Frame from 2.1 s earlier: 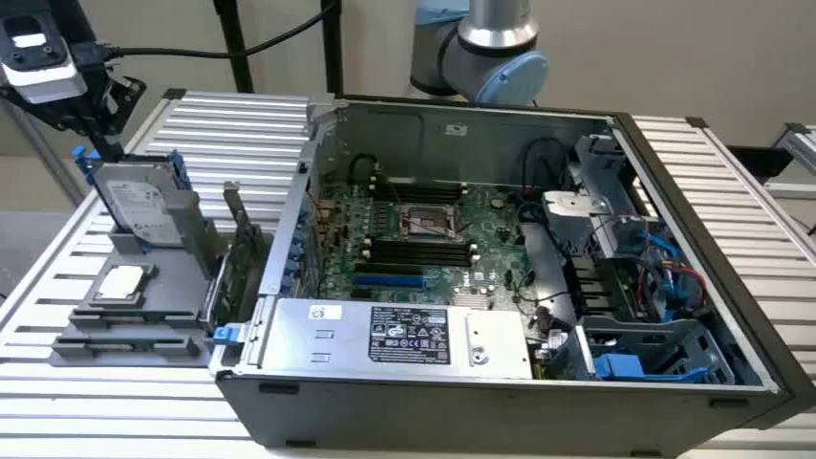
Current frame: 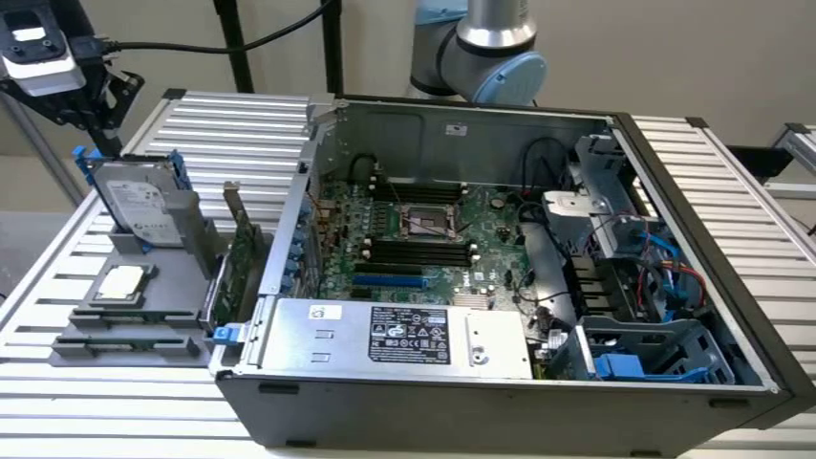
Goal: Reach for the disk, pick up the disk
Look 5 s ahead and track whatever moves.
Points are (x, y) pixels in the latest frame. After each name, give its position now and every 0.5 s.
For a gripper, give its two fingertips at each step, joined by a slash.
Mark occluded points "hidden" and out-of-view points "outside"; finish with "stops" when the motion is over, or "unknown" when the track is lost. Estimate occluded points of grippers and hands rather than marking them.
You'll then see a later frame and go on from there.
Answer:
gripper: (116, 153)/(116, 153) (108, 149)/(107, 149) (103, 148)/(103, 148) stops

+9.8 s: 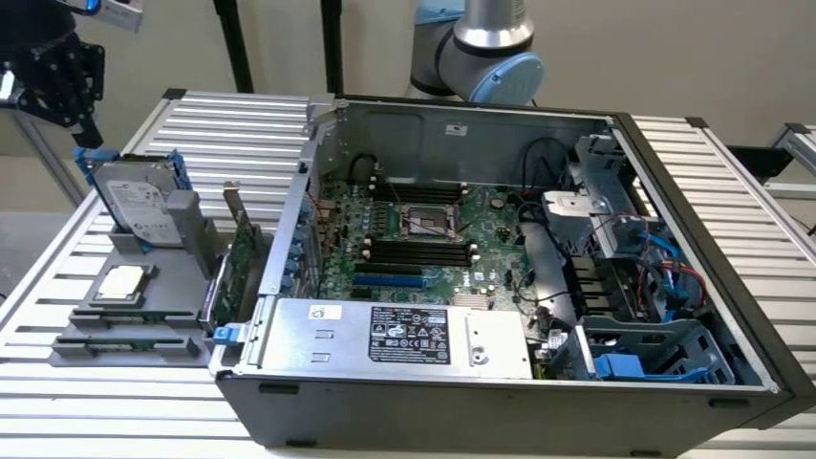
gripper: (95, 147)/(95, 147) (98, 147)/(97, 147) (100, 146)/(100, 147) (104, 143)/(103, 143) (100, 143)/(99, 143) (104, 138)/(94, 148) (107, 133)/(90, 152) (111, 132)/(89, 157) (113, 138)/(93, 164) (116, 145)/(96, 171) (119, 152)/(100, 177)

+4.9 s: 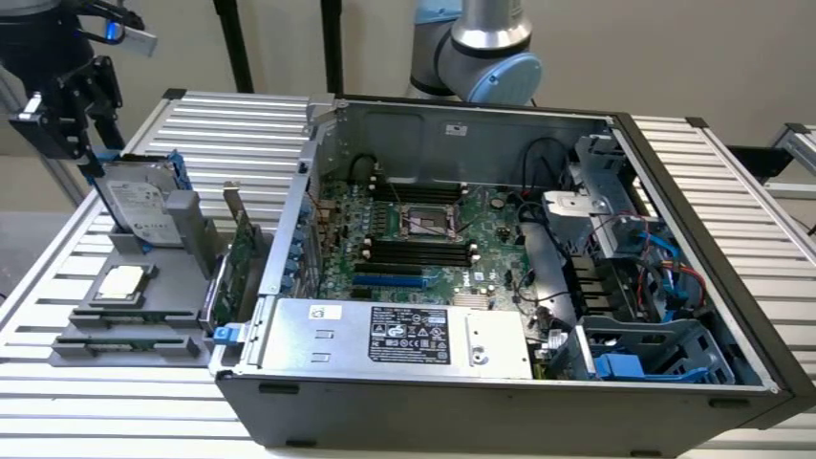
gripper: (118, 150)/(99, 176) (121, 157)/(102, 182) (123, 160)/(105, 186) (125, 163)/(107, 189) (125, 164)/(108, 190) (126, 166)/(109, 192) (125, 169)/(111, 191) stops

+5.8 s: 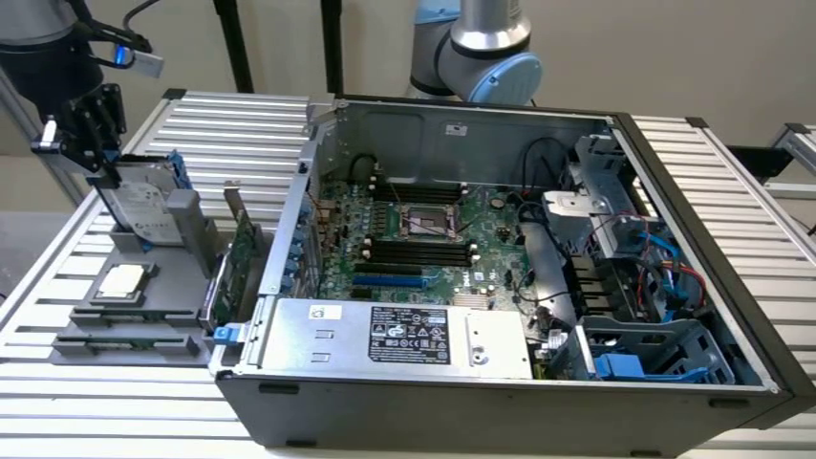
hard disk in blue caddy: (145, 200) (145, 200) (145, 199) (145, 197) (144, 197) (143, 193) (141, 187) (137, 180) (134, 172) (130, 164) (131, 155)
gripper: (123, 176)/(115, 188) (123, 176)/(115, 188) (122, 175)/(114, 187) (121, 172)/(113, 184) (121, 171)/(113, 183) (119, 168)/(111, 180) (115, 159)/(107, 171) (111, 152)/(103, 164) (106, 144)/(97, 156) (100, 135)/(90, 147) (93, 125)/(84, 137)

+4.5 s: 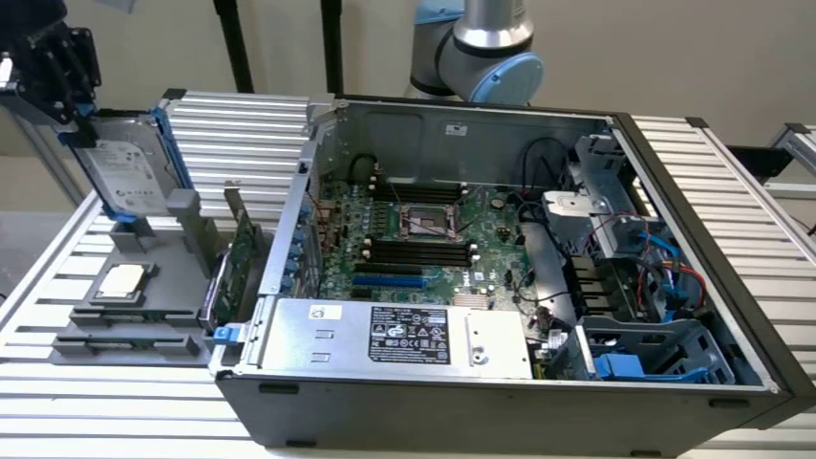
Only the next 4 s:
hard disk in blue caddy: (130, 164) (131, 155) (132, 146) (133, 137) (137, 128) (151, 117) (166, 105) (181, 94) (195, 83)
gripper: (100, 135)/(90, 147) (93, 125)/(84, 137) (93, 113)/(83, 126) (95, 102)/(85, 114) (103, 91)/(93, 104) (113, 80)/(103, 92) (127, 68)/(118, 80) (144, 55)/(136, 68) (162, 43)/(154, 56)

